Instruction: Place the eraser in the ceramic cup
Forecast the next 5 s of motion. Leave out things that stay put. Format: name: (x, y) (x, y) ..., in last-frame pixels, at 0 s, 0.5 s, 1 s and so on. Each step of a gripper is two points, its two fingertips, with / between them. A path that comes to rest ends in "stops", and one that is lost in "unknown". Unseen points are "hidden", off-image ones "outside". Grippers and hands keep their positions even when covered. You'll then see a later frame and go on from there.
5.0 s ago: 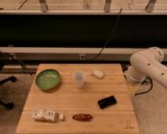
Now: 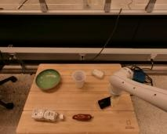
black eraser: (107, 102) (107, 101) (107, 100) (107, 99) (107, 98) (106, 96) (106, 95) (106, 94) (106, 93) (106, 92) (105, 91)
robot's right gripper: (111, 106)/(106, 89) (110, 106)/(105, 89) (110, 106)/(105, 89) (109, 105)/(105, 89) (109, 107)/(104, 91) (109, 109)/(104, 93) (108, 104)/(106, 98) (107, 101)/(106, 100) (106, 97)/(106, 96) (106, 93)/(106, 92) (105, 91)/(105, 90)

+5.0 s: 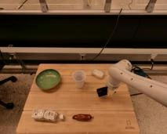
black eraser: (105, 91) (103, 89) (100, 87) (98, 85) (96, 83) (93, 81) (91, 79) (88, 77) (86, 75) (83, 73) (83, 73)
robot's right gripper: (105, 91)/(105, 90) (105, 86)/(104, 85) (103, 82)/(103, 81) (101, 78)/(101, 77) (98, 75)/(97, 74) (94, 72)/(93, 72) (90, 72)/(90, 71) (88, 72)/(87, 71) (84, 72)/(84, 71) stops

